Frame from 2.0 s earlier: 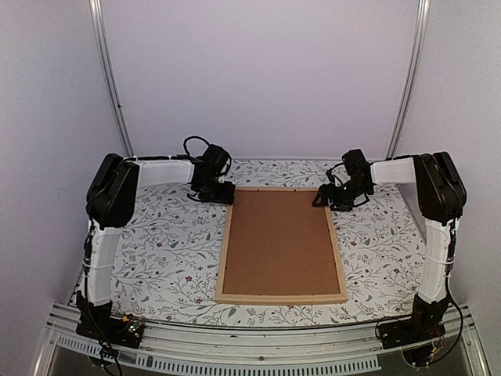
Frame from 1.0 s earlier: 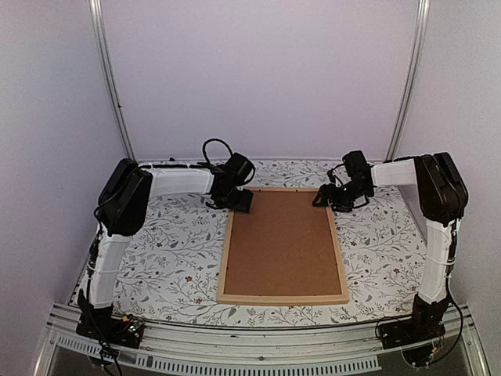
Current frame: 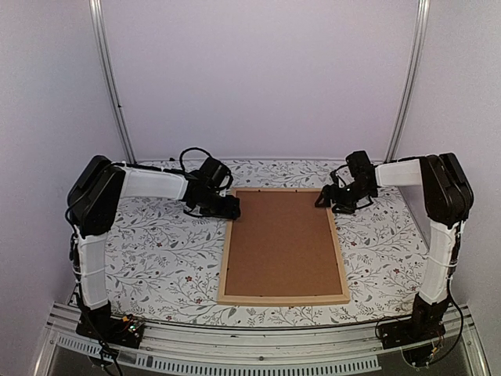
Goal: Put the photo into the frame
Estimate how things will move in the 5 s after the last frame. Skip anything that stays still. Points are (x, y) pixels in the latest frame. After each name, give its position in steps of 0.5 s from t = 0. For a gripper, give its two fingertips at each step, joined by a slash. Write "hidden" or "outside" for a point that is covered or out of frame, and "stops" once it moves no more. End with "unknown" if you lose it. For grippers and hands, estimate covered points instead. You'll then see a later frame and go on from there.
robot's left gripper: (221, 213)/(239, 214) (221, 217)/(239, 218) (227, 222)/(242, 222) (233, 224)/(247, 225) (233, 225)/(248, 225) (233, 225)/(248, 225) (233, 225)/(250, 226) (225, 214)/(248, 218) (223, 225)/(246, 229) stops
robot's right gripper: (317, 205)/(333, 210) (330, 195)/(348, 199) (331, 199)/(349, 203) (331, 202)/(349, 205) (329, 203)/(348, 205) (323, 205)/(342, 205) (318, 208)/(338, 207) (333, 214)/(354, 214) (340, 230)/(361, 229) stops

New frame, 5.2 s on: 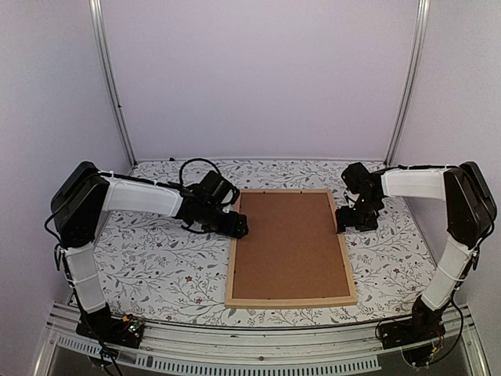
robot's left gripper: (225, 228)/(247, 232) (232, 239)/(253, 243) (232, 239)/(253, 243) (231, 238)/(253, 242) (228, 232)/(251, 237) (227, 232)/(250, 238) (227, 235)/(249, 241) (228, 241)/(250, 247) stops
robot's right gripper: (338, 232)/(360, 230) (337, 232)/(359, 229) (330, 233)/(353, 228) (322, 232)/(345, 228) (333, 243)/(357, 241) (349, 260)/(373, 260) (347, 265)/(371, 264) (344, 266)/(368, 263) (343, 268)/(368, 262) (343, 269)/(367, 258) (342, 268)/(365, 256)

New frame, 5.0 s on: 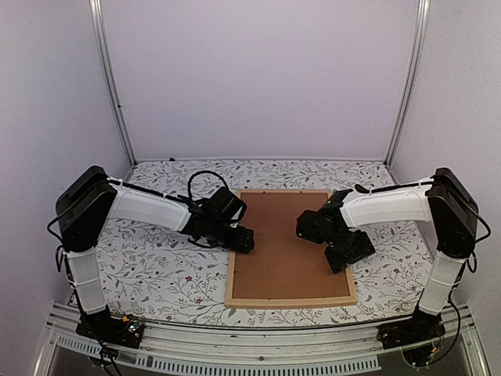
robot's left gripper: (231, 242)/(253, 247) (231, 243)/(253, 247) (226, 244)/(249, 249) (209, 228)/(232, 232) (201, 213)/(223, 216) (207, 212)/(229, 216) (209, 219)/(229, 223) (202, 230)/(223, 235) (206, 232)/(228, 238) (206, 230)/(227, 237) (204, 228)/(227, 234)
robot's right gripper: (342, 268)/(365, 256) (328, 267)/(353, 258) (323, 244)/(347, 245) (335, 230)/(353, 235) (335, 223)/(344, 226) (333, 224)/(340, 227) (327, 228)/(333, 230) stops

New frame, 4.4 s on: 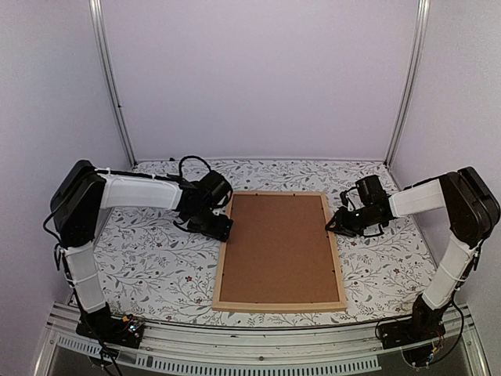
robot's left gripper: (206, 231)/(228, 237) (204, 226)/(227, 233) (205, 228)/(227, 235) (209, 230)/(231, 238) (221, 235)/(244, 243) (198, 249)/(222, 257) (196, 263)/(221, 271) (199, 267)/(223, 276) (202, 267)/(226, 277) (208, 242)/(233, 250) (210, 201)/(232, 202)

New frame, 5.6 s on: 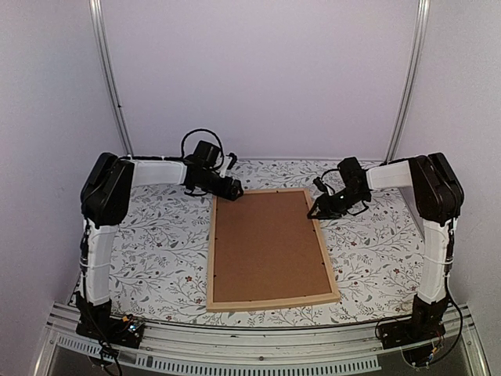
wooden picture frame with brown backing: (267, 247) (264, 248) (261, 249) (261, 249) (261, 249) (261, 249) (260, 249) (258, 250) (253, 252) (249, 257) (247, 258)
robot's left gripper: (223, 188)/(241, 193) (230, 185)/(245, 194) (238, 189)/(245, 195) (234, 190)/(236, 191) (213, 189)/(229, 195) (235, 185)/(249, 195) (242, 189)/(250, 195) (232, 194)/(237, 197) (207, 204)/(212, 204) (193, 212)/(201, 211) (191, 213)/(202, 210)
robot's right gripper: (309, 217)/(316, 218) (302, 220)/(311, 220) (307, 222)/(319, 223) (318, 217)/(331, 220) (320, 220)/(333, 224) (320, 223)/(333, 226) (320, 226)/(333, 230) (321, 226)/(334, 230) (326, 233)/(341, 239) (333, 255)/(350, 263) (326, 277)/(343, 285)

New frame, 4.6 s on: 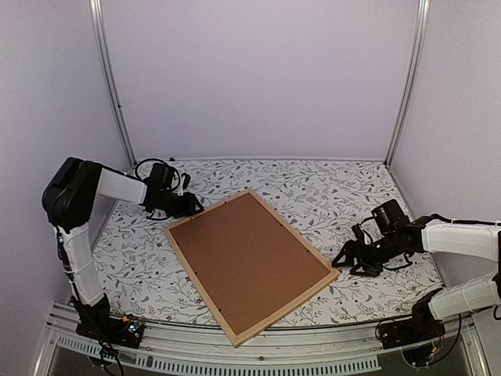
wooden picture frame with brown backing: (247, 258) (246, 258) (245, 258) (267, 250) (270, 249) (272, 249) (272, 249) (265, 252) (261, 254) stops
robot's left gripper: (192, 213)/(201, 211) (191, 213)/(203, 211) (186, 218)/(197, 216) (194, 241)/(206, 240) (199, 265)/(220, 268) (187, 227)/(210, 228) (179, 225)/(201, 225) (173, 234)/(193, 235) (166, 236)/(187, 238) (167, 234)/(188, 236) (171, 235)/(191, 238)
robot's right gripper: (333, 264)/(351, 272) (322, 277)/(339, 285) (313, 264)/(331, 275) (324, 220)/(340, 229) (312, 200)/(328, 205) (317, 204)/(334, 209) (325, 227)/(342, 232) (319, 241)/(336, 246) stops

